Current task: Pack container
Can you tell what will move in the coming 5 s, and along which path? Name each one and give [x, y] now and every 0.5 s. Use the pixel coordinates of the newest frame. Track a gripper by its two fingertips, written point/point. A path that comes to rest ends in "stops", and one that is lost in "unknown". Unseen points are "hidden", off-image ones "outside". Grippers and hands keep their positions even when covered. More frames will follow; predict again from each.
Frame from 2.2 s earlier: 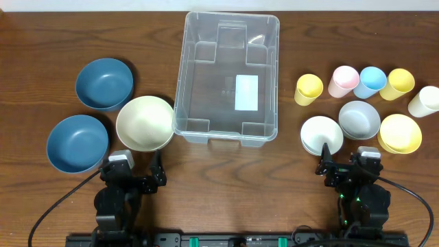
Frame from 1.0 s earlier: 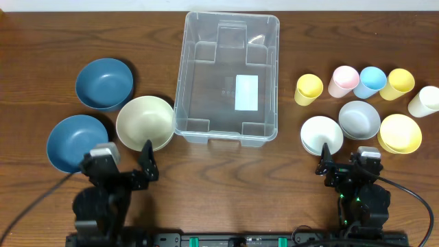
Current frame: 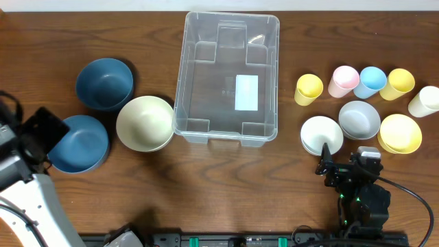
dark blue bowl: [78, 143] [78, 143] [78, 143] [78, 143] [89, 127] [114, 89] [149, 54] [201, 47] [225, 51] [232, 50] [234, 67]
robot's left gripper: [19, 152]/[49, 121] [31, 172]/[46, 143] [50, 170]/[61, 150] [64, 166]/[65, 164] [63, 169]/[63, 169] [47, 123]/[48, 123] [117, 60]/[117, 60] [181, 46]/[181, 46] [203, 52]/[203, 52] [203, 47]/[204, 47] [200, 42]/[208, 43]

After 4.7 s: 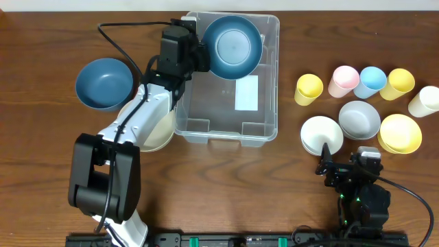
dark blue bowl: [232, 47] [236, 80] [234, 82] [233, 84] [234, 85] [234, 90] [234, 103] [233, 104] [234, 110] [237, 113] [239, 115]
clear plastic container: [228, 78] [228, 77] [228, 77] [229, 77] [229, 79] [229, 83] [230, 97] [230, 98] [231, 105] stops
robot's left gripper: [203, 45]/[204, 46] [199, 39]/[209, 40] [175, 52]/[205, 54] [190, 95]/[210, 98] [217, 117]/[224, 120] [219, 134]/[224, 136] [228, 152]/[234, 154] [250, 136]/[259, 139] [263, 161]/[272, 166] [251, 144]/[263, 150] [232, 132]/[242, 135]

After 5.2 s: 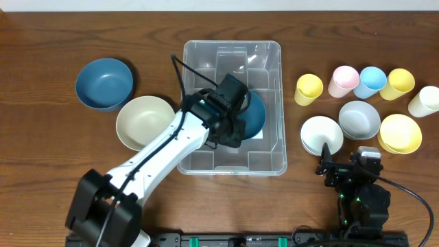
dark blue bowl: [239, 115] [237, 124] [238, 123] [238, 122] [238, 116] [237, 103] [236, 90] stops
dark blue bowl: [104, 84] [104, 84] [104, 84] [104, 84] [104, 84] [104, 84] [104, 84] [104, 84] [104, 84] [105, 85] [116, 87]
robot's left gripper: [231, 135]/[241, 138] [235, 137]/[244, 140] [229, 138]/[237, 141] [230, 144]/[239, 147] [240, 158]/[248, 161] [237, 128]/[246, 130] [225, 101]/[238, 106] [136, 60]/[163, 58] [70, 96]/[88, 80] [84, 110]/[93, 101] [91, 107]/[92, 107]

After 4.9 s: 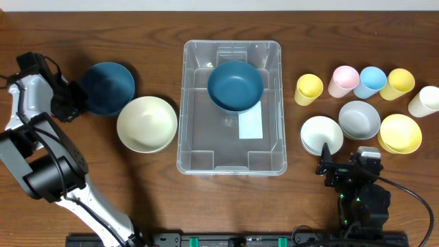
dark blue bowl: [107, 89] [152, 81] [198, 73] [237, 92] [241, 89] [239, 87] stops
robot's left gripper: [91, 107]/[92, 107] [64, 78]/[65, 78] [169, 75]/[170, 75] [210, 88]/[210, 88] [208, 80]/[218, 81] [152, 61]/[169, 60] [199, 77]/[210, 77] [236, 98]/[245, 100] [237, 103]/[246, 105] [172, 70]/[189, 69] [104, 121]/[120, 112]

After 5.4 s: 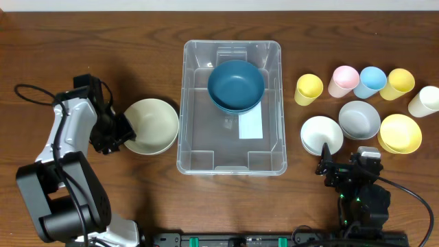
large cream bowl: [149, 126] [147, 114] [151, 68] [224, 75] [235, 79] [235, 83] stops
robot's left gripper: [123, 145]/[136, 137] [126, 132]/[127, 131] [124, 72]/[124, 71] [200, 75]/[200, 75] [217, 78]/[218, 78] [206, 75]/[220, 76] [98, 61]/[122, 52] [33, 100]/[66, 74] stops
robot's right gripper: [324, 144]/[360, 148] [324, 144]/[360, 148] [324, 144]/[360, 148] [324, 144]/[360, 148] [324, 144]/[360, 148] [324, 144]/[360, 148] [324, 144]/[360, 148] [324, 144]/[360, 148] [315, 143]/[347, 146] [326, 131]/[359, 141] [347, 126]/[376, 147]

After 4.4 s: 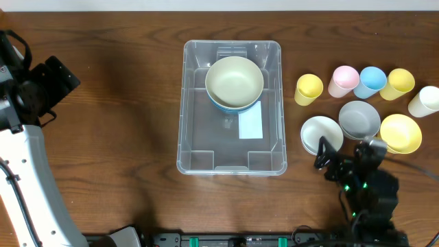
dark blue bowl: [235, 87] [235, 87] [235, 87] [235, 87] [235, 87] [235, 87] [235, 87] [235, 87] [238, 88] [243, 89] [244, 89]
dark blue bowl: [236, 86] [236, 86] [236, 86] [236, 86] [236, 86] [236, 86] [236, 86] [236, 86] [239, 87] [244, 88] [245, 87]
large cream bowl: [235, 83] [235, 83] [235, 83] [235, 83] [235, 83] [235, 83] [235, 83] [235, 83] [238, 84] [244, 85] [245, 85]
small white bowl: [322, 136] [322, 136] [322, 136] [322, 136] [322, 136] [324, 133] [314, 114] [273, 99] [231, 122] [221, 129] [214, 134]
robot's right gripper: [322, 136]/[354, 144] [348, 118]/[379, 137] [333, 142]/[354, 161] [329, 145]/[342, 158] [330, 148]/[339, 156] [337, 146]/[337, 146] [337, 120]/[337, 120] [278, 98]/[278, 98] [252, 120]/[252, 120] [233, 133]/[233, 133] [233, 128]/[233, 128]

